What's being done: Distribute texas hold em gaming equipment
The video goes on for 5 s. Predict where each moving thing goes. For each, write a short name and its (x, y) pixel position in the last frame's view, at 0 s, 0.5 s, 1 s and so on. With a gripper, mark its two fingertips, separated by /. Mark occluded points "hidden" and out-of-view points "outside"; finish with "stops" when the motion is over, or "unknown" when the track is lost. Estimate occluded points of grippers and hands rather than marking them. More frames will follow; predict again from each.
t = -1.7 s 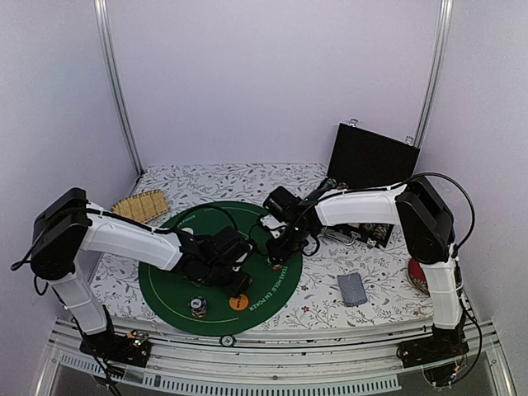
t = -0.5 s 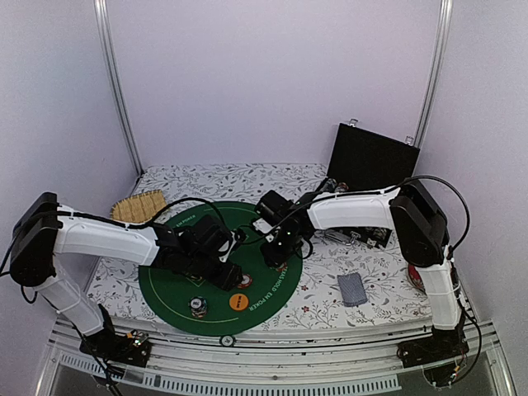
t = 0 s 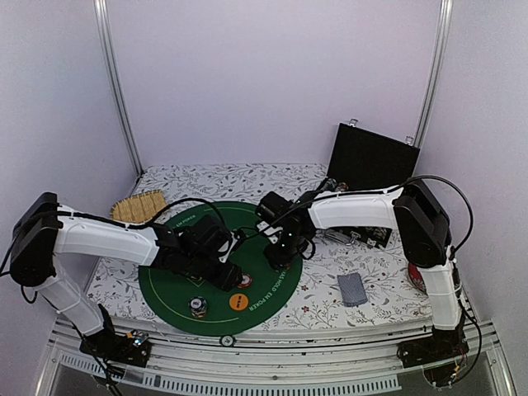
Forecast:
robot's left gripper: (225, 271)/(241, 280) (225, 271)/(241, 281) (225, 271)/(242, 282) (233, 266)/(254, 278) (238, 271)/(252, 280) (228, 273)/(246, 285) (227, 273)/(249, 288) (231, 276)/(244, 285) (235, 277)/(244, 283) (259, 249)/(268, 256) (277, 258)/(285, 266)
robot's right gripper: (272, 268)/(286, 257) (272, 271)/(289, 258) (277, 269)/(291, 259) (288, 255)/(305, 246) (294, 254)/(312, 245) (294, 254)/(312, 245) (294, 254)/(312, 245) (294, 255)/(312, 246) (295, 256)/(312, 247) (311, 238)/(329, 233) (319, 237)/(337, 232)

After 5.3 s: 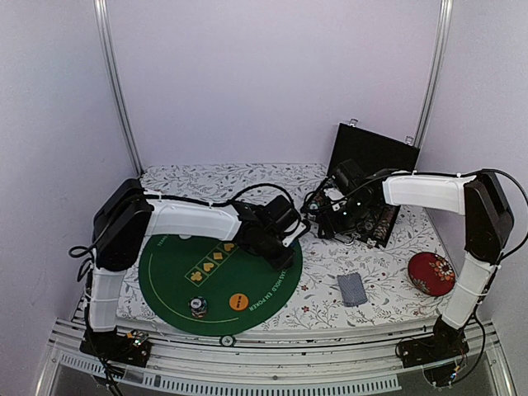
robot's left gripper: (282, 257)/(290, 264) (277, 255)/(292, 270) (231, 210)/(254, 223) (194, 213)/(218, 222) (191, 212)/(216, 221) (187, 209)/(212, 218) (184, 207)/(209, 216) (186, 180)/(212, 190) (179, 167)/(205, 171) (168, 173)/(195, 175) (164, 172)/(191, 174)
robot's right gripper: (319, 236)/(337, 232) (317, 237)/(336, 232) (288, 249)/(311, 239) (272, 273)/(295, 258) (279, 268)/(289, 261) (285, 261)/(296, 254) (280, 263)/(305, 247) (284, 206)/(308, 191) (337, 167)/(358, 156) (337, 163)/(356, 153) (344, 161)/(365, 149)

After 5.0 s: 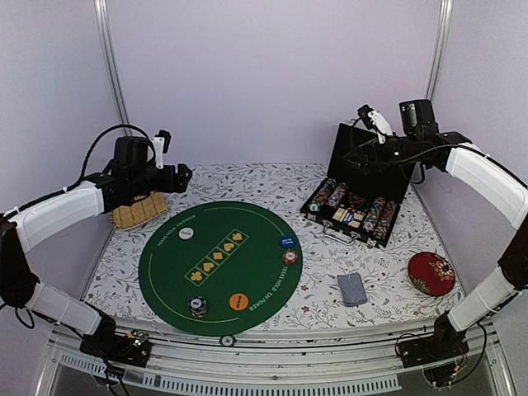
blue-backed card deck: (352, 290) (352, 290) (352, 290) (352, 290) (352, 290) (344, 290) (312, 297) (302, 301) stops
blue-backed playing card: (352, 289) (352, 289) (352, 289) (352, 289) (352, 289) (344, 289) (312, 296) (302, 300) stops
robot's left gripper: (164, 172)/(191, 174) (164, 172)/(191, 174) (166, 175)/(193, 177) (168, 176)/(195, 179) (170, 177)/(196, 179) (170, 177)/(196, 180) (170, 177)/(196, 180) (177, 181)/(201, 185) (246, 235)/(269, 243) (275, 271)/(292, 278) (282, 282)/(295, 288)
robot's right gripper: (344, 160)/(366, 148) (349, 156)/(373, 145) (335, 262)/(365, 254) (341, 299)/(373, 291) (338, 303)/(370, 295) (340, 303)/(359, 295) (310, 316)/(320, 299) (305, 323)/(316, 292) (310, 312)/(321, 279) (311, 314)/(330, 290) (300, 323)/(318, 299)

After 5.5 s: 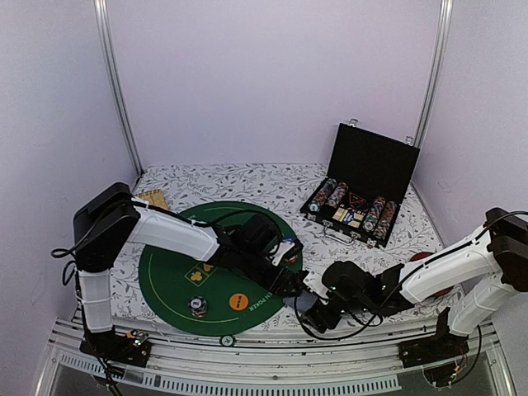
robot's left gripper: (287, 289)/(300, 295) (291, 288)/(298, 293) (285, 288)/(292, 294) (286, 289)/(297, 296) (284, 281)/(296, 289) (280, 284)/(291, 290) (279, 286)/(290, 291) (283, 294)/(291, 298) (288, 294)/(288, 294) (286, 288)/(286, 288) (285, 285)/(291, 288)

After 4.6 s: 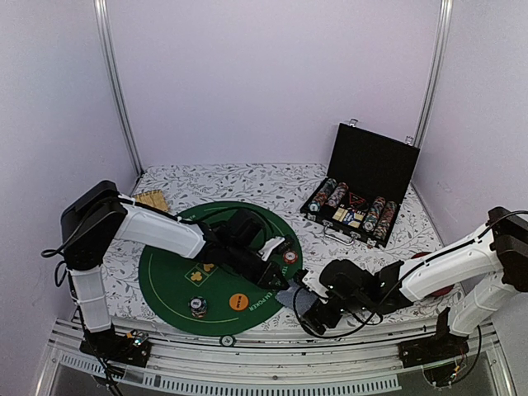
robot's left gripper: (287, 287)/(287, 287) (284, 285)/(291, 288) (285, 286)/(294, 291) (283, 286)/(288, 289) (283, 285)/(284, 286) (275, 278)/(278, 281) (273, 285)/(274, 302) (280, 293)/(275, 312) (279, 298)/(275, 311) (280, 304)/(280, 304) (280, 304)/(279, 308)
robot's right gripper: (300, 321)/(319, 296) (299, 321)/(318, 296) (299, 321)/(318, 296) (299, 321)/(318, 296) (299, 321)/(319, 296) (300, 317)/(320, 290) (308, 268)/(325, 258) (303, 288)/(323, 281) (303, 296)/(320, 288) stops

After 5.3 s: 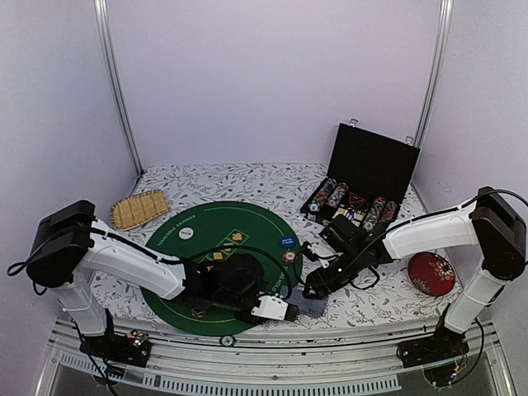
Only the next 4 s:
blue-backed playing card: (300, 299) (298, 294) (254, 264) (250, 258) (246, 252) (243, 246) (243, 242) (244, 241) (251, 239)
robot's left gripper: (278, 307)/(278, 309) (279, 296)/(279, 296) (236, 269)/(236, 269) (222, 261)/(222, 261) (225, 254)/(225, 254) (228, 251)/(228, 251) (230, 245)/(230, 245) (230, 245)/(230, 245) (228, 234)/(230, 256)
robot's right gripper: (305, 296)/(320, 288) (305, 295)/(321, 287) (305, 295)/(321, 287) (309, 295)/(326, 285) (291, 246)/(309, 236) (261, 208)/(279, 203) (246, 233)/(256, 230) (252, 237)/(252, 237) (259, 234)/(259, 234)

